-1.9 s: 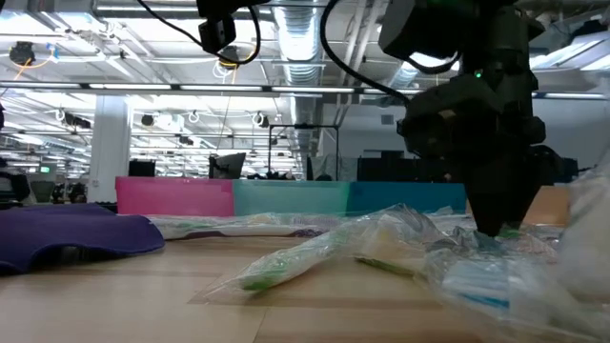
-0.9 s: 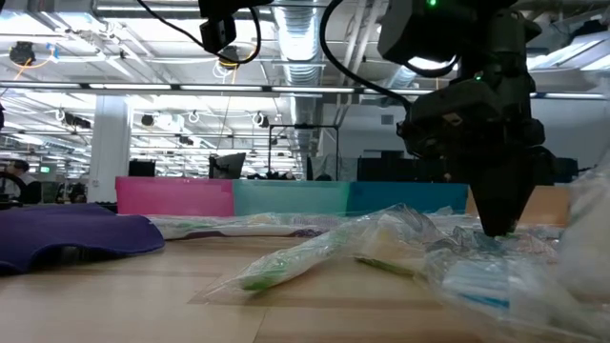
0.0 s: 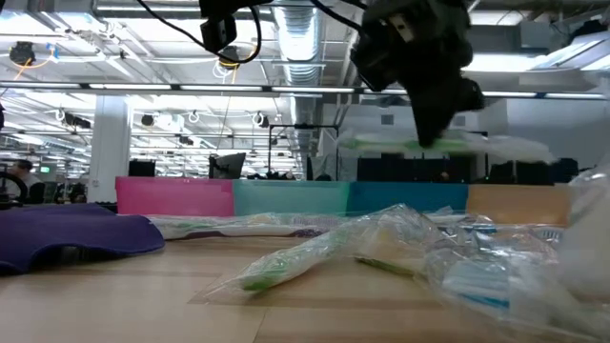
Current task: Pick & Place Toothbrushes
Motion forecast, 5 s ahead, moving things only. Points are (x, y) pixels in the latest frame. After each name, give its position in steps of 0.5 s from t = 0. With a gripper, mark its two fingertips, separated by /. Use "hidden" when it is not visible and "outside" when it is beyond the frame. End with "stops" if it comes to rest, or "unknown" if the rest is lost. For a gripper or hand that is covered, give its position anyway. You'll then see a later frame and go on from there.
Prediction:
wrapped green toothbrush: (443, 146) (415, 97) (455, 142) (479, 170) hidden hidden hidden hidden hidden hidden hidden
robot's left gripper: outside outside outside outside outside outside outside outside outside (259, 37)/(259, 20) (233, 84)/(233, 70)
robot's right gripper: (428, 145)/(428, 145) (410, 98)/(410, 98) (449, 124)/(449, 124) (485, 186)/(485, 186) (493, 203)/(493, 203) (492, 205)/(492, 205) (487, 204)/(496, 205) (474, 195)/(489, 196) (423, 154)/(439, 159) (385, 115)/(399, 124) (362, 66)/(372, 81)

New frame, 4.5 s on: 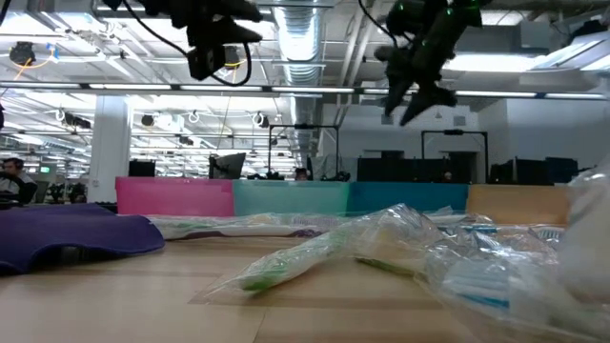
wrapped pink toothbrush: hidden hidden hidden hidden hidden hidden (191, 214) (242, 98) hidden hidden hidden
robot's left gripper: (259, 37)/(259, 20) (233, 84)/(233, 70) (195, 117)/(192, 108) (204, 185)/(205, 183) (182, 216)/(184, 217) (156, 238)/(161, 241) (153, 242)/(154, 242) (262, 99)/(263, 98) (284, 6)/(284, 4) outside outside
robot's right gripper: (385, 115)/(399, 124) (362, 66)/(372, 81) (369, 35)/(376, 56) outside/(415, 22) outside outside outside outside outside outside outside

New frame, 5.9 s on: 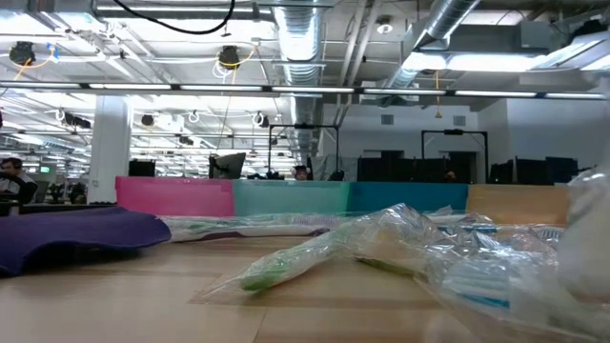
wrapped pink toothbrush: hidden hidden hidden hidden hidden (343, 48) (374, 125) hidden hidden hidden hidden
robot's left gripper: outside outside outside outside outside outside outside (275, 9)/outside stops
robot's right gripper: outside outside outside outside outside (322, 26)/(323, 27) (367, 131)/(368, 132) (380, 181)/(381, 181) (391, 193)/(392, 193) (405, 211)/(406, 211) (404, 210)/(405, 211)

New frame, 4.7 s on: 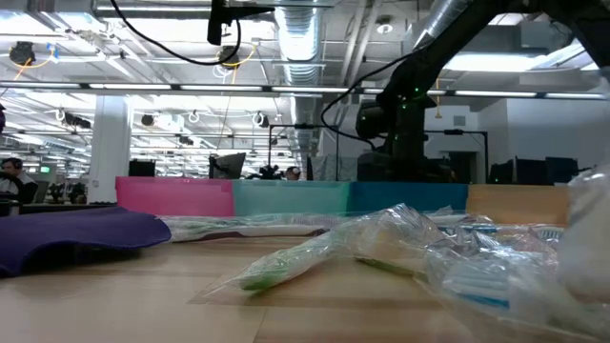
robot's left gripper: (275, 8)/outside (276, 7)/outside (276, 7)/outside (275, 7)/outside (275, 7)/outside (275, 7)/outside (276, 12)/outside (246, 43)/(247, 13) (217, 46)/(209, 11) (213, 62)/(200, 26) (221, 98)/(212, 73)
robot's right gripper: (401, 211)/(402, 211) (399, 200)/(401, 201) (413, 199)/(414, 199) (421, 206)/(423, 206) (416, 206)/(426, 206) (399, 180)/(413, 182) (350, 125)/(360, 133) (337, 53)/(348, 69) outside outside outside

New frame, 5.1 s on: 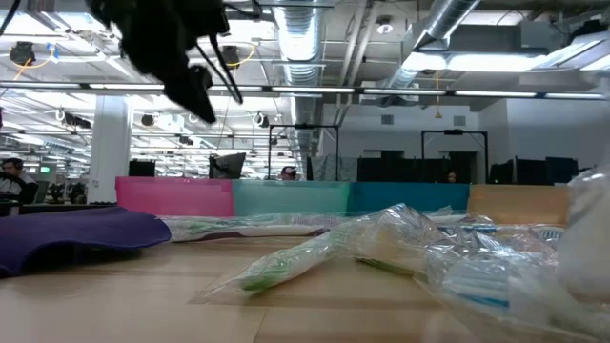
wrapped blue toothbrush: (234, 220) (234, 220) (234, 220) (234, 220) (234, 220) (234, 220) (234, 220) (231, 218) (226, 213) (233, 180) (235, 99)
pink plastic bin: (174, 198) (174, 198) (174, 198) (174, 198) (174, 198) (174, 198) (174, 192) (171, 186) (164, 194) stops
robot's left gripper: (214, 122)/(203, 104) (228, 182)/(225, 181) (237, 185)/(237, 182) (212, 207)/(212, 208) (212, 212)/(213, 213) (212, 212)/(213, 215) (208, 232)/(207, 236) (203, 237)/(203, 237) (202, 224)/(202, 224) (216, 189)/(216, 188) (229, 109)/(230, 108)

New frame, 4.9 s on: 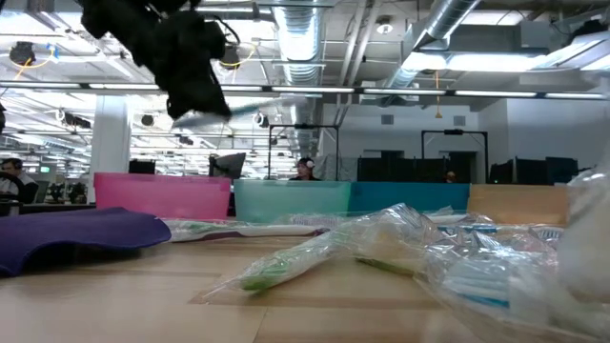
wrapped blue toothbrush: (238, 111) (213, 15) hidden hidden hidden hidden hidden hidden hidden hidden hidden
robot's left gripper: (229, 120)/(229, 119) (235, 19)/(235, 17) outside outside outside outside outside stops

